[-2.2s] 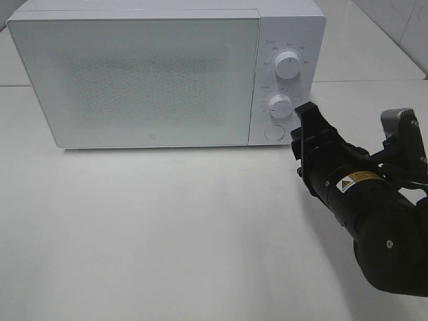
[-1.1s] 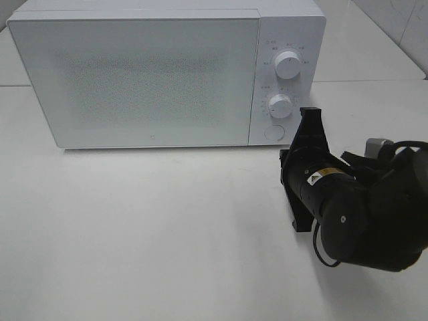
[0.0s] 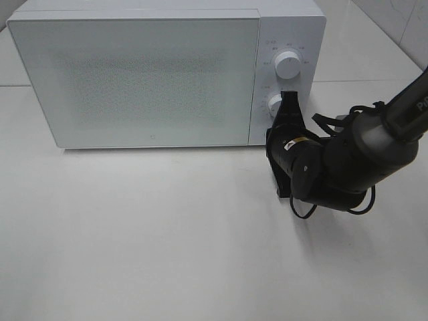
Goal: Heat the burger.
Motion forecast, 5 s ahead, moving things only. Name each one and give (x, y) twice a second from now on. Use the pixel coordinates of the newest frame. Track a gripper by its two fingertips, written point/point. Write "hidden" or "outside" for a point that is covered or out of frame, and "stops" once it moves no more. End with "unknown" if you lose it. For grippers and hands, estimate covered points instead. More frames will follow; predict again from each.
white microwave door: (138, 82) (138, 82) (138, 82) (122, 119) (94, 138) stops
right gripper: (272, 132)/(272, 138) (271, 131)/(272, 137) (270, 130)/(271, 136) (270, 130)/(270, 136) (271, 127)/(272, 133) (273, 128)/(274, 135) (269, 137)/(271, 142) (260, 162)/(265, 166) (276, 190)/(281, 193) (292, 191)/(298, 197) (302, 179)/(308, 188)

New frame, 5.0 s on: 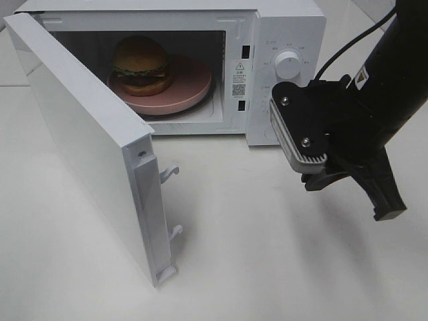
right gripper: (302, 179)/(308, 188) (288, 171)/(297, 177) (273, 162)/(286, 166) (256, 154)/(271, 156) (230, 145)/(239, 147) (203, 135)/(207, 139) (189, 123)/(191, 130) (177, 115)/(177, 126) (169, 109)/(168, 121) stops

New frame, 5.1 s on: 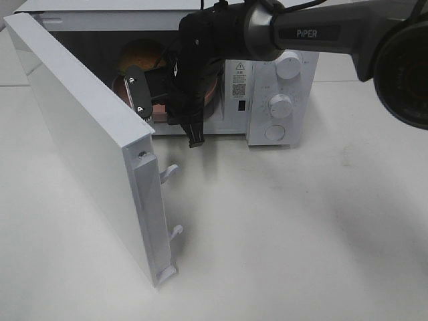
pink plate: (165, 88) (151, 92) (157, 94) (167, 100) (179, 109) (204, 124) (232, 132) (266, 144) (322, 153) (381, 149) hidden
burger with lettuce: (146, 69) (130, 77) (134, 74) (141, 81) (152, 91) (179, 103) (209, 105) (243, 111) (293, 117) (355, 111) hidden
right gripper: (171, 112)/(170, 122) (174, 112)/(173, 120) (185, 113)/(184, 121) (198, 121)/(198, 129) (213, 133)/(213, 141) (239, 151)/(240, 160) (266, 168)/(269, 178) (298, 194)/(304, 208) (353, 208)/(360, 222) (404, 206)/(407, 221) (427, 216)/(427, 231)

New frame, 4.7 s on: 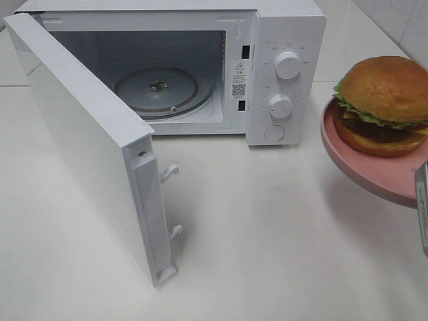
pink plate: (410, 145) hidden hidden hidden (427, 231) (427, 228) stops
right gripper: (427, 203)/(427, 217) (427, 226)/(427, 240) (427, 246)/(427, 259) (427, 251)/(427, 264) (418, 241)/(419, 254) (409, 229)/(397, 244) (402, 217)/(381, 234) (412, 218)/(392, 234) (418, 218)/(399, 234) outside outside

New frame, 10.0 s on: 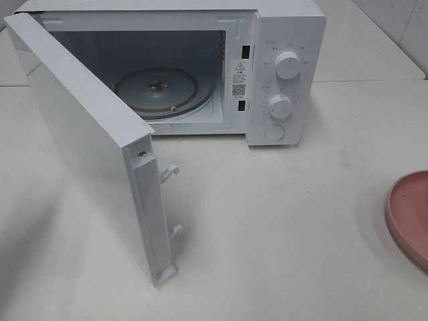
white microwave door: (94, 138) (102, 134) (115, 125) (128, 107) (137, 89) (138, 85) stops
left gripper: outside outside (85, 104)/(90, 107) (131, 90)/(136, 92) (173, 76)/(179, 77) (193, 85)/(199, 86) (207, 99)/(213, 101) (221, 114)/(227, 116) (186, 125)/(191, 127) outside outside

